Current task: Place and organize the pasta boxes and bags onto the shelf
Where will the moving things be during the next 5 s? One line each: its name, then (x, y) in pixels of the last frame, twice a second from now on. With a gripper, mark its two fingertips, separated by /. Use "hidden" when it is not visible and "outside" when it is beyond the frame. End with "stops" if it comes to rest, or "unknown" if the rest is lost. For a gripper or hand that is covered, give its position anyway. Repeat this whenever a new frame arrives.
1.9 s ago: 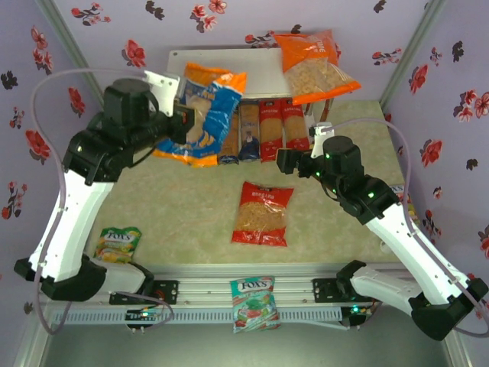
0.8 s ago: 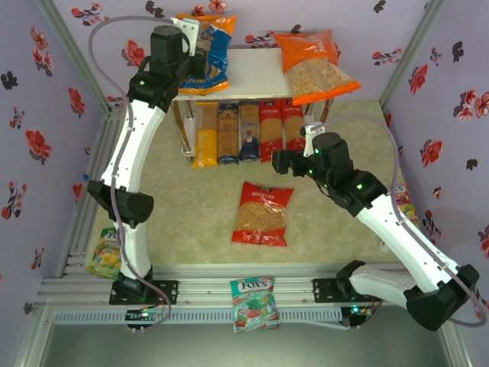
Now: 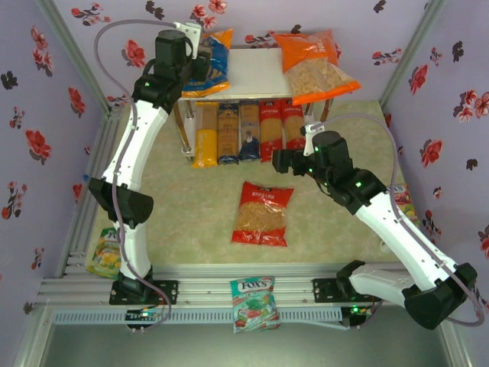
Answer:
robot's left gripper: (190, 52)/(202, 54) (177, 53)/(198, 58) (174, 112)/(192, 117) (203, 204)/(213, 206) (213, 218)/(223, 219) (220, 219)/(229, 220) (226, 219)/(235, 220) (230, 220)/(239, 221) (212, 199)/(224, 198) (196, 195)/(208, 194) (193, 198)/(206, 196)
robot's right gripper: (278, 152)/(306, 149) (279, 153)/(307, 151) (274, 181)/(300, 179) (264, 206)/(291, 208) (259, 212)/(285, 215) (265, 211)/(291, 216) (259, 205)/(283, 209) (257, 193)/(282, 196) (259, 206)/(285, 202) (251, 212)/(277, 206) (250, 214)/(276, 209)

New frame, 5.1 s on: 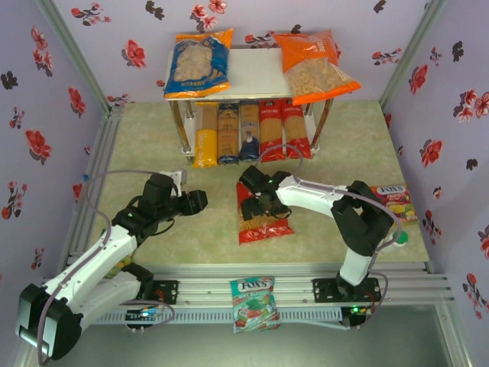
red pasta bag: (263, 212) (265, 210) (266, 208) (273, 199) (269, 150) (256, 86) (258, 61) (255, 59) (251, 61) stops
robot's right gripper: (251, 214)/(275, 210) (259, 213)/(268, 212) (262, 210)/(263, 210) (272, 204)/(274, 204) (265, 156)/(267, 156) (248, 86)/(251, 85) (257, 59)/(259, 59) (252, 58)/(254, 57) (245, 62)/(262, 54) (255, 38)/(269, 34) (249, 31)/(251, 31)

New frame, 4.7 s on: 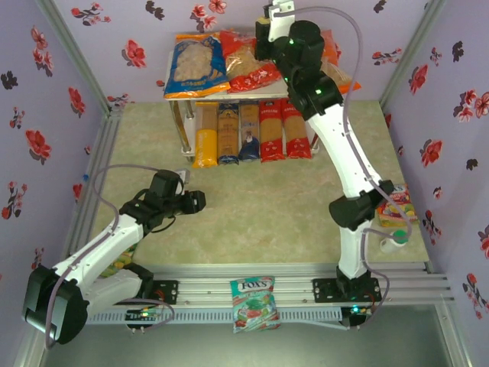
robot's left gripper: (191, 200)/(203, 198) (191, 200)/(203, 198) (191, 198)/(204, 196) (191, 197)/(204, 196) (189, 197)/(199, 196) (168, 190)/(182, 188) (139, 182)/(169, 176) (124, 188)/(153, 181) (127, 184)/(155, 179) (133, 177)/(160, 174) (134, 176)/(161, 174)
robot's right gripper: (261, 20)/(262, 20) (249, 38)/(251, 38) (255, 52)/(265, 50) (253, 56)/(271, 53) (267, 32)/(290, 28) (344, 121)/(371, 125) (343, 183)/(372, 191) (342, 181)/(370, 193) (345, 177)/(372, 190) (346, 172)/(373, 184) (344, 175)/(369, 185)

